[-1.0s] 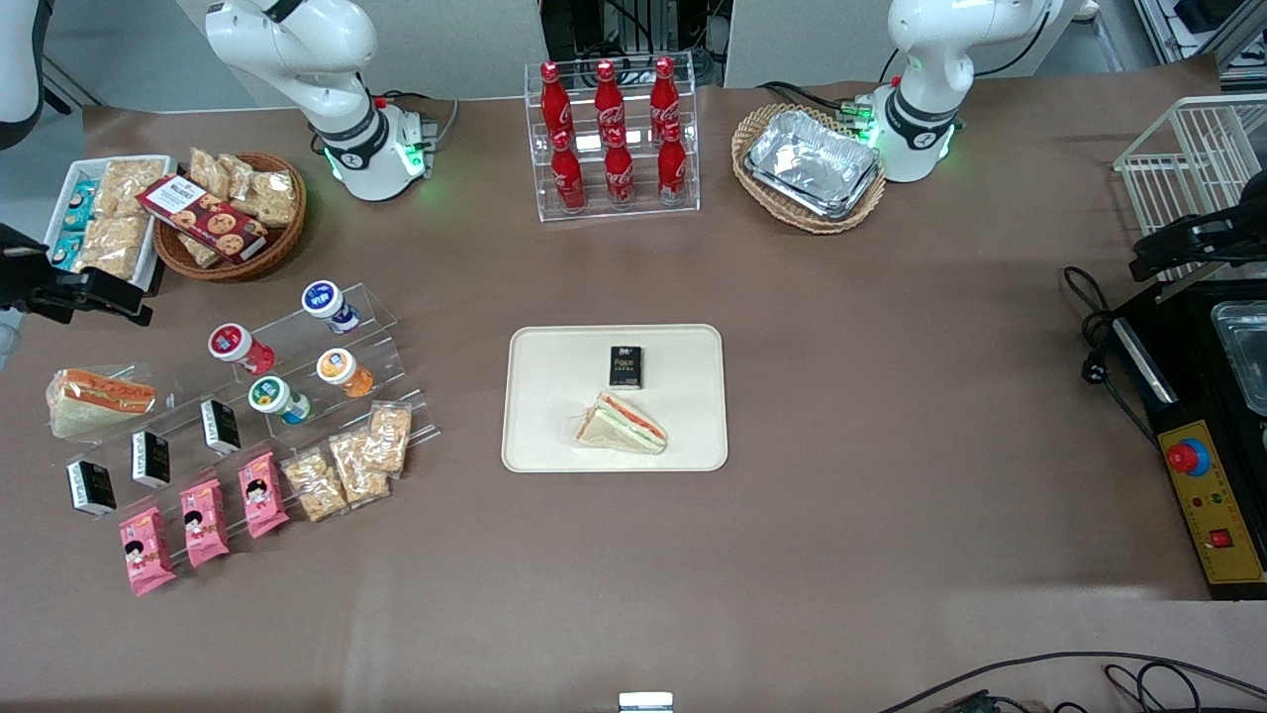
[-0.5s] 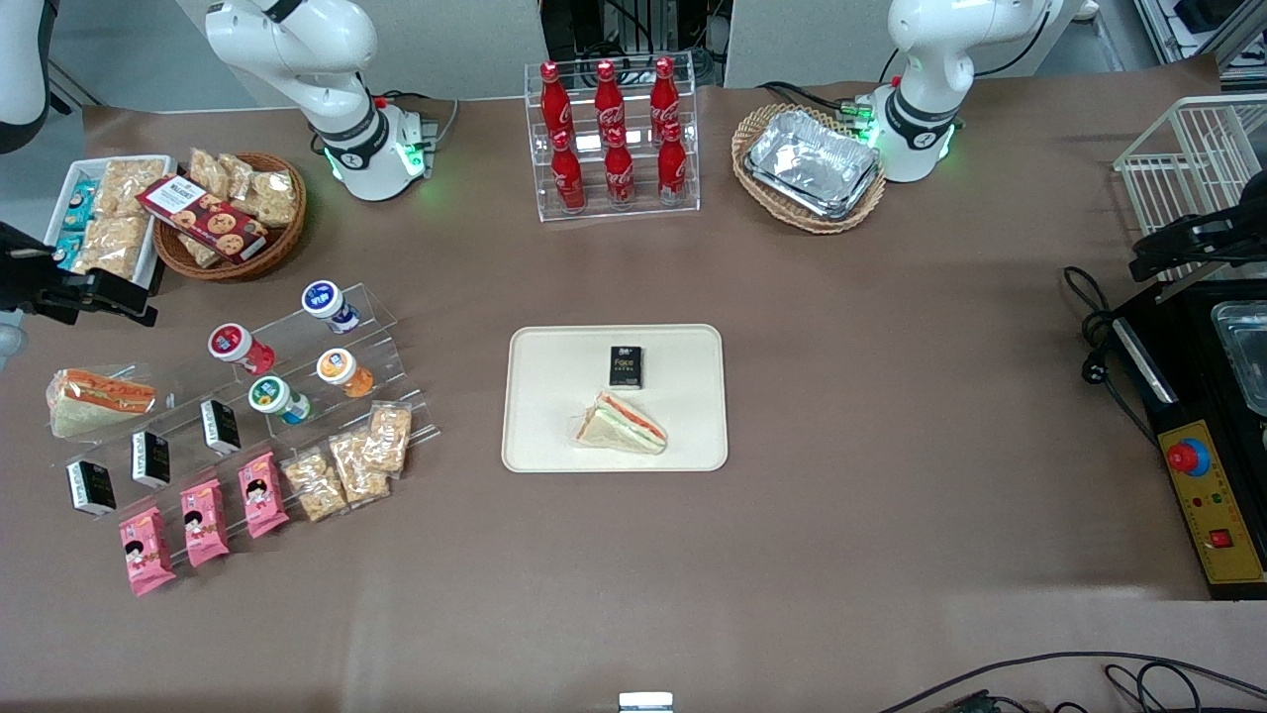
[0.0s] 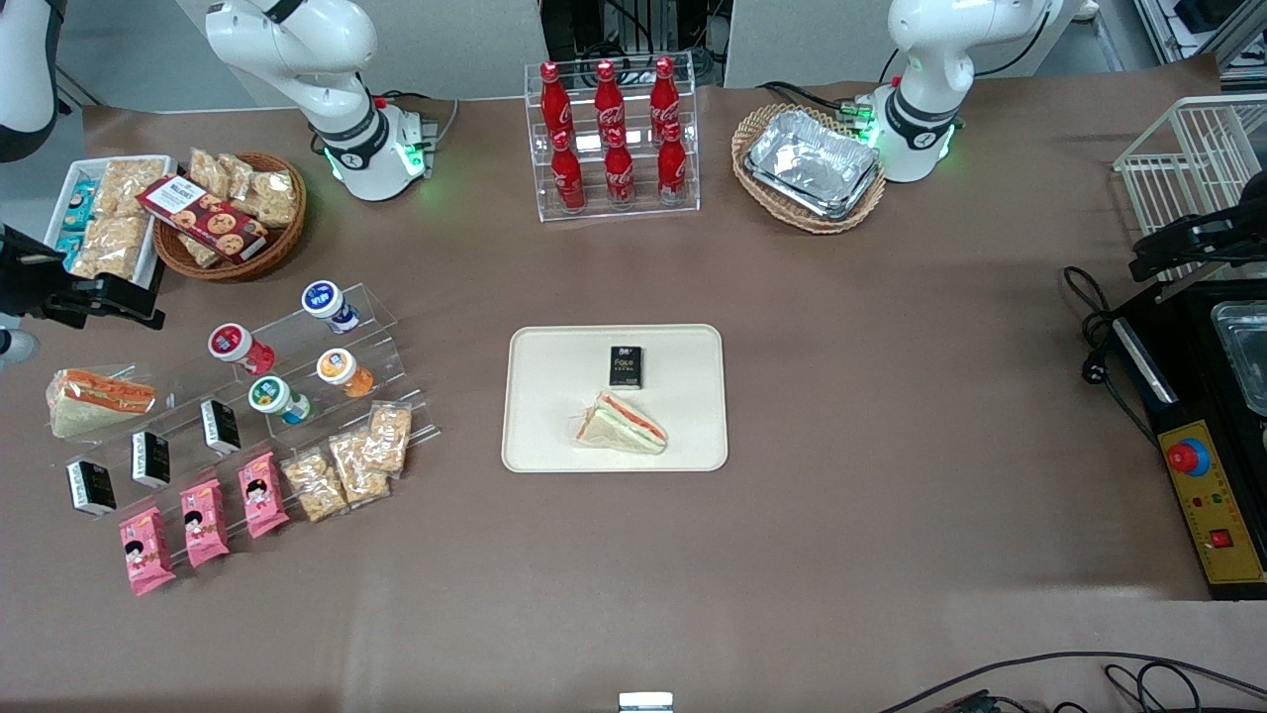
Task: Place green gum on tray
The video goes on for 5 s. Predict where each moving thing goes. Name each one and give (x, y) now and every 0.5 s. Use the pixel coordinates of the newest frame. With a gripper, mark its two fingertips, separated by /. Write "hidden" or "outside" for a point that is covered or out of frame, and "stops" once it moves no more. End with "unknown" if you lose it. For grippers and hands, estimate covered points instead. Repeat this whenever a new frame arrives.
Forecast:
green-lidded gum bottle: (279, 400) (279, 400) (279, 400) (279, 400) (279, 400) (279, 400) (279, 400) (279, 400) (283, 400) (265, 391) (274, 359)
gripper: (90, 322)/(161, 322) (100, 323)/(170, 321) (128, 347)/(195, 343) (198, 383)/(257, 376) (226, 390)/(282, 383) (237, 395)/(292, 388) (245, 396)/(299, 388) (252, 398)/(299, 392) (264, 399)/(297, 394) (237, 393)/(273, 387) (239, 351)/(278, 348)

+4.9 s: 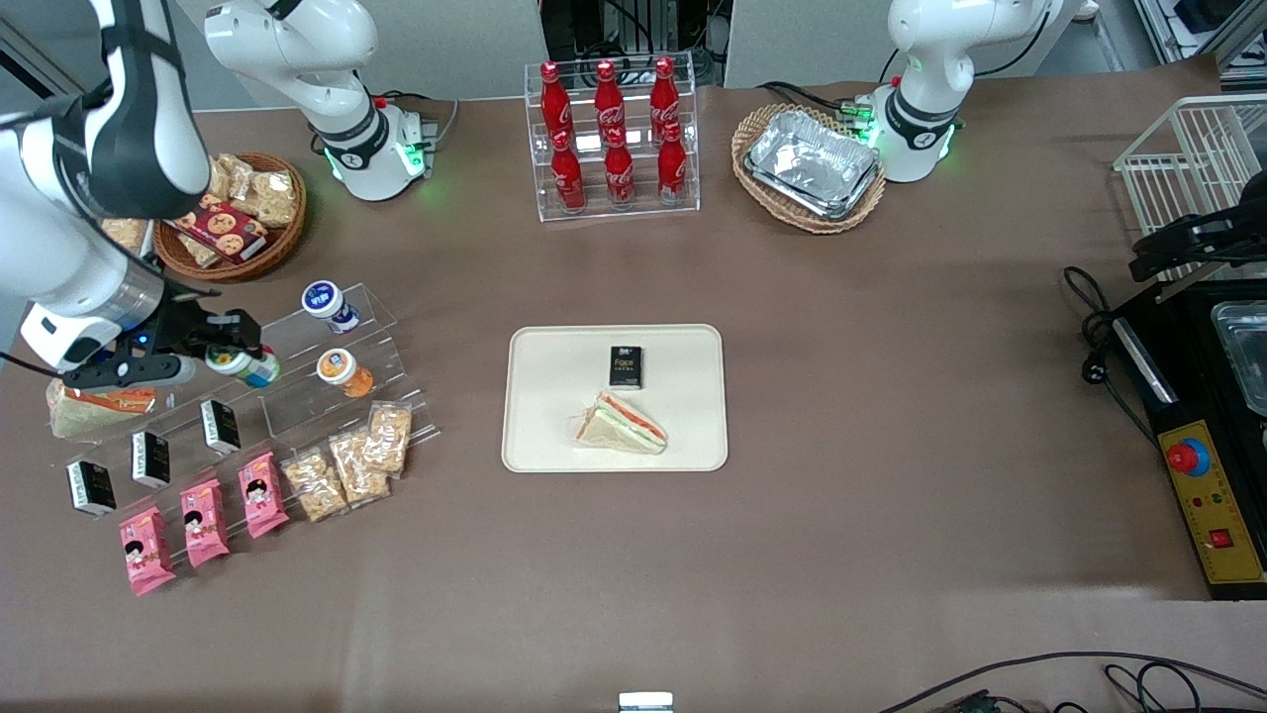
green-lidded gum bottle: (246, 364) (348, 347) (439, 356) (493, 365) (522, 365) (532, 360) (535, 356) stops
gripper: (220, 358)/(259, 353) (329, 332)/(367, 334) (433, 343)/(467, 350) (482, 353)/(513, 360) (510, 356)/(540, 364) (521, 352)/(550, 360) (528, 346)/(557, 354) (517, 344)/(563, 358) (410, 357)/(462, 375) (235, 388)/(294, 397) (145, 374)/(204, 387)

